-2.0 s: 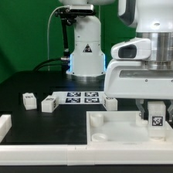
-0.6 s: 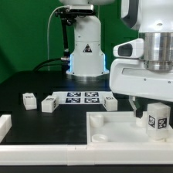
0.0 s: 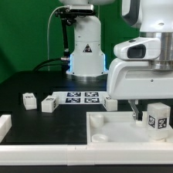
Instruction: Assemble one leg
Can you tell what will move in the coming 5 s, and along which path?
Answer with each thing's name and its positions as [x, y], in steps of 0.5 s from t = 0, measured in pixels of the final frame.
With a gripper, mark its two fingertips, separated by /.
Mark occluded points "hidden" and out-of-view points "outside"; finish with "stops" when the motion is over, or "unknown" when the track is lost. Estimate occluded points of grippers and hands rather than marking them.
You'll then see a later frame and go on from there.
gripper: [142, 120]/outside [144, 121]/[171, 118] [152, 120]/[165, 119] [153, 119]/[168, 121] [156, 118]/[168, 122] [145, 117]/outside [143, 119]/outside [144, 121]/[170, 119] [150, 121]/[160, 120] [149, 121]/[162, 120] [151, 120]/[166, 123]

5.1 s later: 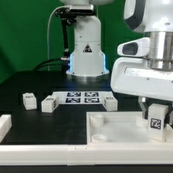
gripper: [151, 120]/[166, 123] [151, 120]/[168, 124] [139, 119]/outside [139, 121]/[171, 121] [144, 121]/[167, 118] [148, 120]/[161, 118] [149, 120]/[161, 119] [148, 119]/[164, 121] [153, 118]/[168, 121] [145, 117]/outside [144, 117]/outside

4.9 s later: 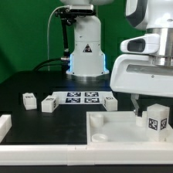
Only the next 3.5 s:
white table leg with tags: [158, 123] [158, 123] [158, 123] [156, 123] [157, 123] [149, 122] [142, 121] [142, 122]
white square tabletop: [128, 131] [128, 131] [128, 131] [124, 129] [126, 129] [120, 127] [115, 127] [114, 128]
gripper: [143, 117]/outside [142, 119]/[171, 119] [146, 119]/[166, 117] [151, 119]/[161, 118] [151, 118]/[166, 120] [147, 118]/[163, 121] [134, 115]/[147, 120] [128, 113]/[155, 124]

